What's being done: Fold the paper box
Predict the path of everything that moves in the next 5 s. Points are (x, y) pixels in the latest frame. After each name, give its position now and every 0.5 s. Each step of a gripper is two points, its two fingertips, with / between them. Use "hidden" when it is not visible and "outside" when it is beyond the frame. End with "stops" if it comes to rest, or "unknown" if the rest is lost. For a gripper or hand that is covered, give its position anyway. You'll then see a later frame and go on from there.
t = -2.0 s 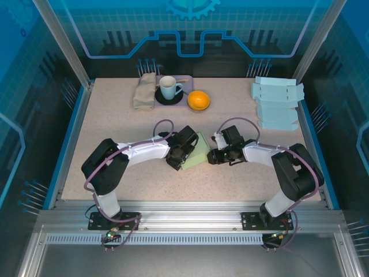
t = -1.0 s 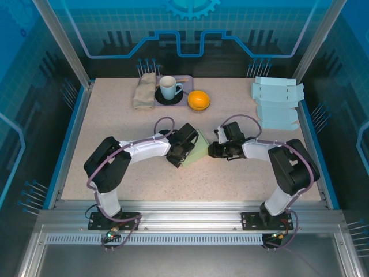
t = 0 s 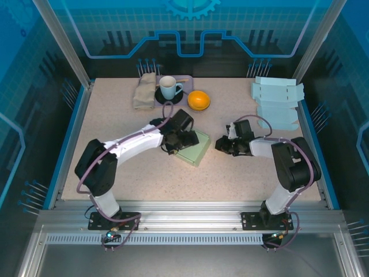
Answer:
light green paper box: (193, 148) (193, 148) (197, 148) (199, 148) (199, 148) (198, 148) (197, 148) (197, 148) (189, 145) (169, 137) (151, 131)
robot's left gripper: (177, 149)/(193, 143) (182, 133)/(195, 132) (189, 136)/(201, 135) (190, 139)/(202, 138) (179, 144)/(193, 141) (186, 158)/(200, 156) (174, 152)/(189, 148) (180, 164)/(194, 158) (183, 158)/(193, 152) (159, 139)/(168, 134) (130, 128)/(140, 121)
robot's right gripper: (215, 146)/(217, 147) (214, 143)/(215, 143) (211, 142)/(211, 143) (212, 138)/(212, 138) (219, 146)/(219, 146) (209, 165)/(209, 165) (204, 163)/(208, 163) (203, 130)/(210, 127) (202, 136)/(209, 133) (186, 140)/(193, 139) (158, 130)/(164, 129)

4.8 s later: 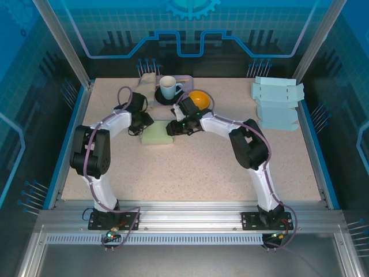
light green paper box: (157, 132) (141, 128) stops
light blue paper box blank: (277, 103) (277, 103) (277, 103) (277, 103) (279, 103) (282, 104) (284, 104) (284, 104) (284, 105) (283, 105) (266, 119)
robot's left gripper: (141, 130)/(149, 124) (124, 126)/(135, 118) (114, 125)/(127, 115) (121, 124)/(135, 112) (127, 138)/(140, 127) (127, 141)/(140, 131) (127, 142)/(140, 131) (127, 142)/(141, 132) (127, 142)/(141, 132) (127, 142)/(141, 132) (126, 138)/(139, 128)
robot's right gripper: (168, 133)/(174, 132) (152, 131)/(158, 130) (166, 124)/(174, 121) (233, 93)/(242, 92) (241, 91)/(249, 89) (247, 94)/(255, 91) (251, 94)/(259, 92) (254, 94)/(261, 92) (256, 97)/(259, 96) (258, 97)/(258, 97) (253, 96)/(253, 96)

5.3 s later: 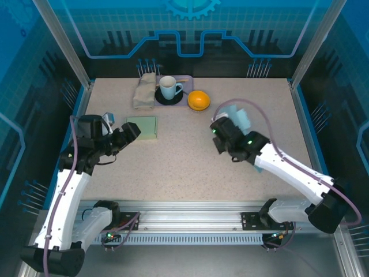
light blue paper box blank: (242, 137) (223, 155) (223, 155) (223, 155) (213, 148) (190, 127) (183, 142) stops
robot's left gripper: (126, 141)/(139, 130) (130, 156)/(142, 145) (158, 159)/(173, 152) (181, 160)/(195, 156) (186, 136)/(186, 136) (163, 119)/(163, 119) (158, 126)/(158, 126) stops
robot's right gripper: (225, 135)/(225, 135) (183, 152)/(190, 150) (224, 130)/(232, 129) (238, 139)/(247, 138) (223, 124)/(231, 120) (212, 106)/(217, 96) (205, 122)/(206, 110) (207, 124)/(207, 111) (208, 123)/(208, 110) (209, 121)/(209, 108) (207, 124)/(207, 112)

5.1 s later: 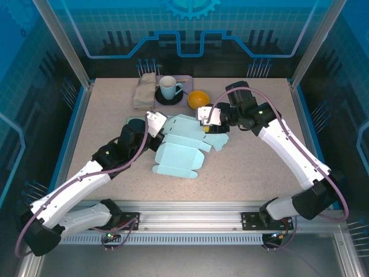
light blue paper box blank: (184, 144) (184, 144) (184, 144) (186, 145) (187, 146) (194, 148) (194, 151) (196, 154) (199, 157) stops
robot's left gripper: (160, 125)/(160, 125) (160, 125)/(160, 126) (160, 126)/(161, 126) (162, 126)/(162, 126) (162, 126)/(162, 127) (150, 108)/(160, 113) (172, 120)/(181, 128) (179, 124)/(184, 128) (163, 130)/(172, 131) (175, 151)/(185, 150) (174, 158)/(186, 156)
robot's right gripper: (204, 127)/(204, 114) (205, 127)/(205, 121) (207, 126)/(207, 122) (208, 125)/(208, 121) (209, 123)/(209, 123) (211, 121)/(211, 121) (210, 124)/(210, 124) (210, 130)/(210, 130) (210, 133)/(210, 133) stops

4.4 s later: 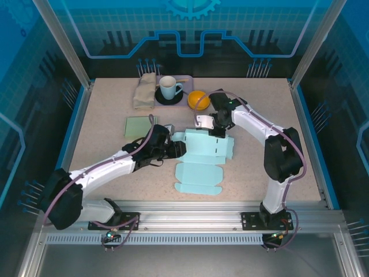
light blue paper box blank: (201, 160) (201, 159) (200, 159) (200, 159) (201, 154) (201, 151) (201, 152) stops
robot's left gripper: (176, 149)/(184, 148) (173, 157)/(186, 155) (179, 156)/(190, 153) (183, 158)/(193, 154) (166, 137)/(176, 137) (155, 144)/(161, 145) (167, 143)/(171, 144) (169, 146)/(174, 148) (176, 150)/(180, 152) (158, 143)/(164, 145) (162, 146)/(169, 148)

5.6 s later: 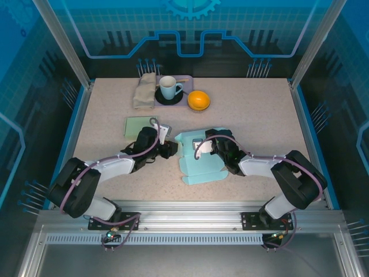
light blue paper box blank: (203, 155) (203, 155) (201, 153) (198, 152) (196, 152) stops
robot's left gripper: (171, 143)/(177, 145) (180, 143)/(186, 145) (178, 138)/(186, 141) (180, 137)/(184, 138) (177, 135)/(179, 136) (177, 136)/(183, 137) (179, 138)/(184, 139) (180, 144)/(184, 146) (177, 143)/(178, 143) (175, 143)/(181, 144) (176, 140)/(182, 141)

